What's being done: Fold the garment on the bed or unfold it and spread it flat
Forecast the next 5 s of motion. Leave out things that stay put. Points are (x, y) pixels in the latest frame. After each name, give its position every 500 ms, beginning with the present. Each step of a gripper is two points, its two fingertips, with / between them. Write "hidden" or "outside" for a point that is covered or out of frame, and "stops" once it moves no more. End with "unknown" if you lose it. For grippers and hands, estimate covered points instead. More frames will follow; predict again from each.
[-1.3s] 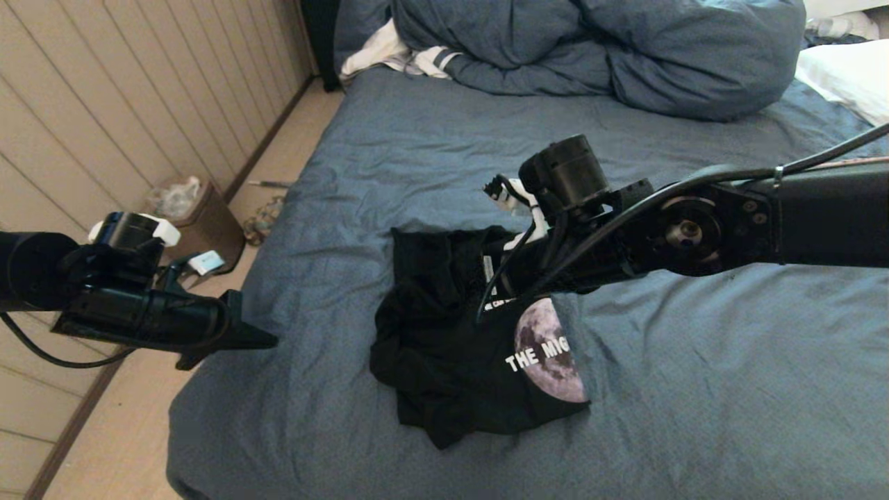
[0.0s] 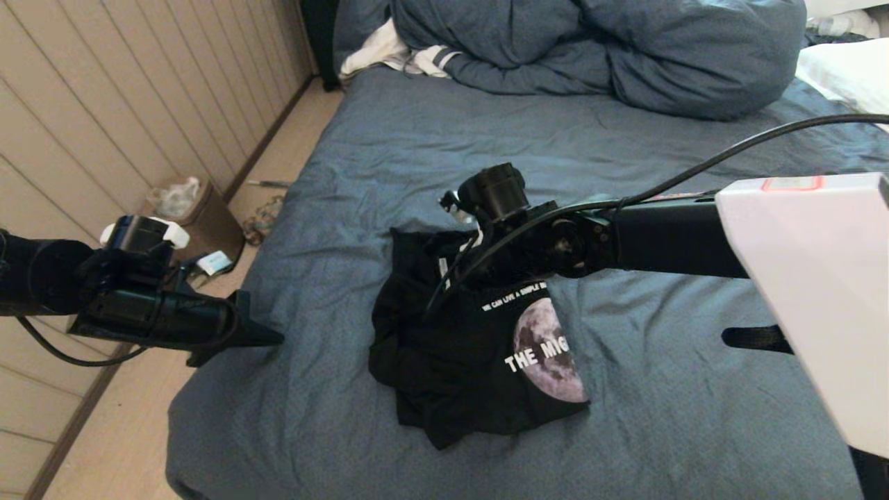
robot's left gripper: (280, 341)/(281, 341) (281, 341)/(282, 341) (281, 341)/(282, 341) (275, 339)/(275, 339) (106, 338)/(106, 338) outside outside outside outside outside outside
robot's right gripper: (441, 276)/(443, 276) (404, 227)/(406, 226) (394, 214)/(396, 214) (414, 220)/(416, 219) (641, 241)/(643, 240) (884, 372)/(888, 371) outside outside outside outside outside

